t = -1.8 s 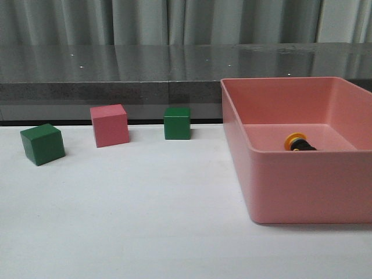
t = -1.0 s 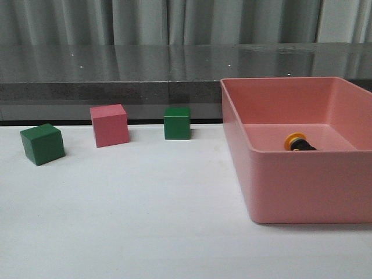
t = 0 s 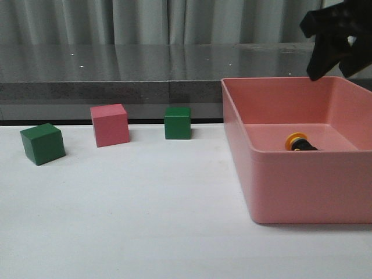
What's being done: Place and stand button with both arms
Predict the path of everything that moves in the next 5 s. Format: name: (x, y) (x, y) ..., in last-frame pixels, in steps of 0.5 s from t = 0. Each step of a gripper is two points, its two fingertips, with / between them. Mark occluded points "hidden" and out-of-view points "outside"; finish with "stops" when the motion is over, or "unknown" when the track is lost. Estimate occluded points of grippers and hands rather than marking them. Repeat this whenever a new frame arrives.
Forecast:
yellow-capped push button: (306, 149) (306, 149) (282, 147) (223, 141) (164, 135) (128, 139) (125, 160) (124, 176) stops
robot's right gripper: (315, 74)/(342, 73) (299, 138)/(332, 135) (303, 163)/(324, 162) (290, 119)/(312, 118) (175, 74)/(188, 64) (131, 173)/(138, 156) (131, 187)/(139, 165) (123, 107)/(135, 88) outside outside outside

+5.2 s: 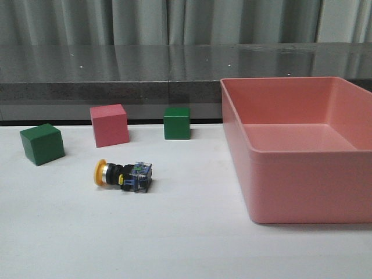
yellow-capped push button: (124, 176) (124, 176) (124, 176) (124, 176) (124, 176) (124, 176) (124, 176) (123, 177) (112, 160) (93, 130) (86, 134)
robot's left gripper: outside outside (0, 49)/(1, 50) (80, 73)/(98, 95) (109, 101)/(121, 125) (106, 140)/(109, 164) (113, 170)/(111, 199) (117, 177)/(115, 194) (108, 146)/(109, 156) (70, 85)/(68, 95) (80, 115)/(70, 129)

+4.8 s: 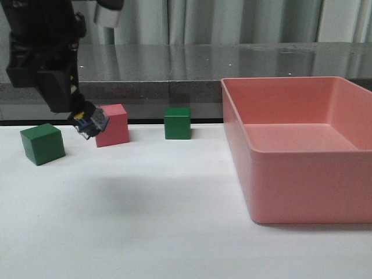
yellow-capped push button: (82, 112) (93, 167) stops
robot's left gripper: (69, 93)/(63, 107) (90, 147)/(78, 161) (96, 144)/(80, 162) (102, 129)/(79, 154) (60, 42)/(53, 62) outside outside stops

